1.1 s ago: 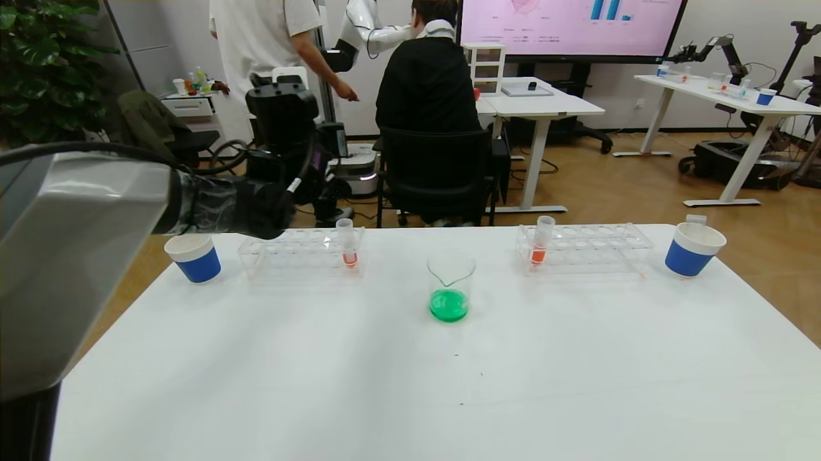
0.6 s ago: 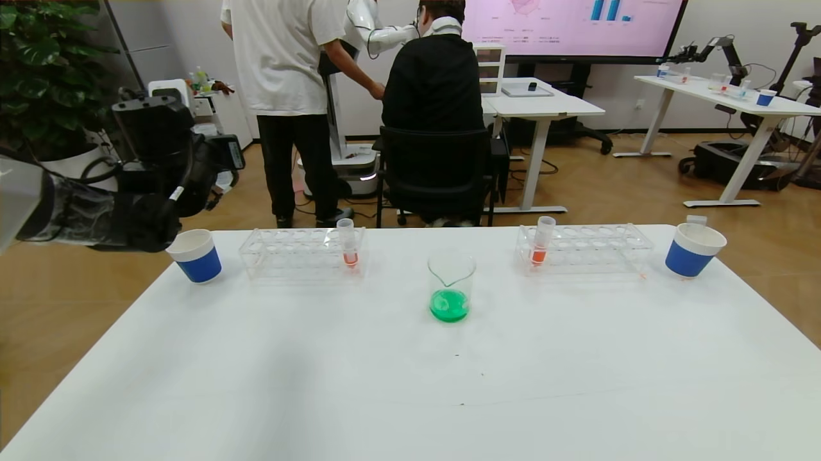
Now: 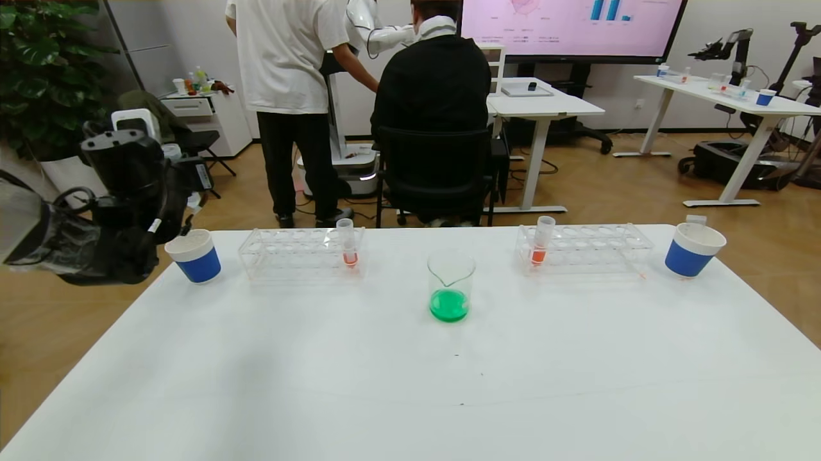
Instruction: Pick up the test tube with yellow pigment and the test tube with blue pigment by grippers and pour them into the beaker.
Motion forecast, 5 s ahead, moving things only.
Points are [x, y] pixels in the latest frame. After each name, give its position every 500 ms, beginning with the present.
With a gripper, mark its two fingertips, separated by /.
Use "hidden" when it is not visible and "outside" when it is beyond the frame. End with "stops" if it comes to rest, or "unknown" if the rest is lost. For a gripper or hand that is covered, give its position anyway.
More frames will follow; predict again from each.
empty clear test tube: [189, 214] [187, 235] [196, 247] hidden hidden hidden [198, 250] stops
left gripper: [181, 206]/[204, 202] [177, 227]/[200, 224] [183, 239]/[207, 236] [172, 240]/[215, 233] [177, 225]/[233, 216] [205, 179]/[269, 172] [168, 142]/[248, 141] [80, 115]/[185, 122] outside outside outside

